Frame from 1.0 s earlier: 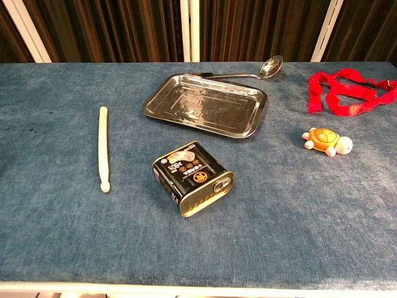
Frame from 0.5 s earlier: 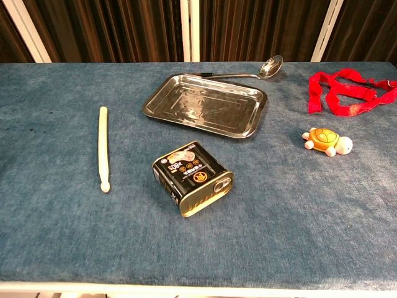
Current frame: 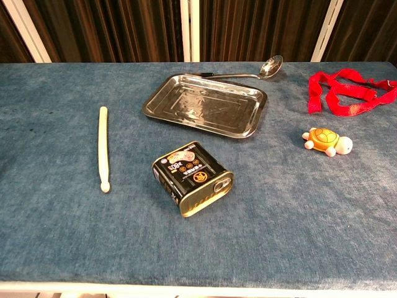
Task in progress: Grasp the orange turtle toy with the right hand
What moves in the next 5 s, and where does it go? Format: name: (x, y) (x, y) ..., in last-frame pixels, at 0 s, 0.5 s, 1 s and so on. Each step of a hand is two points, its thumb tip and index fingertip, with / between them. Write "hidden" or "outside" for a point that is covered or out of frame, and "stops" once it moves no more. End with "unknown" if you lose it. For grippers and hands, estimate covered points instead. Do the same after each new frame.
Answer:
orange turtle toy: (328, 142) (328, 142) (328, 142) (327, 142) (325, 142) (329, 145) (331, 148) (334, 151) (334, 148) (330, 147) (322, 147)
right robot hand: outside (375, 135)/(346, 78) (349, 144)/(321, 98) (336, 150)/(312, 115) (329, 147)/(315, 127) (334, 150)/(320, 132) (335, 159)/(319, 135) (334, 161)/(322, 138) (339, 160)/(318, 127) (336, 150)/(316, 126) (322, 147)/(312, 136)

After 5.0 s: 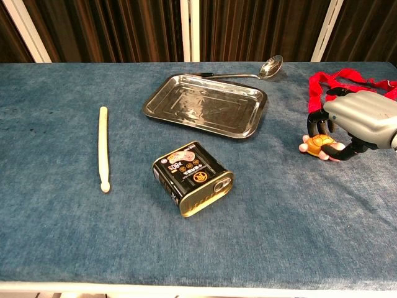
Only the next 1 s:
orange turtle toy: (322, 147) (328, 151) (333, 154)

